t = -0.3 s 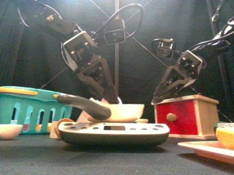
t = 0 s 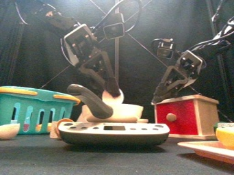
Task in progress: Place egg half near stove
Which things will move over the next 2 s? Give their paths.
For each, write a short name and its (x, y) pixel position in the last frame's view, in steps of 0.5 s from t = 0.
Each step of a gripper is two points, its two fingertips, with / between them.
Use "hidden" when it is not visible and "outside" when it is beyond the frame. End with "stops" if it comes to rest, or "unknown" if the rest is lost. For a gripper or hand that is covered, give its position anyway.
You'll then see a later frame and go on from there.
white egg half: (113, 98) (81, 81) (30, 97) (31, 108) (32, 114)
left gripper: (117, 97)/(112, 98) (83, 79)/(80, 82) (29, 96)/(39, 104) (32, 108)/(39, 109) (34, 115)/(39, 112)

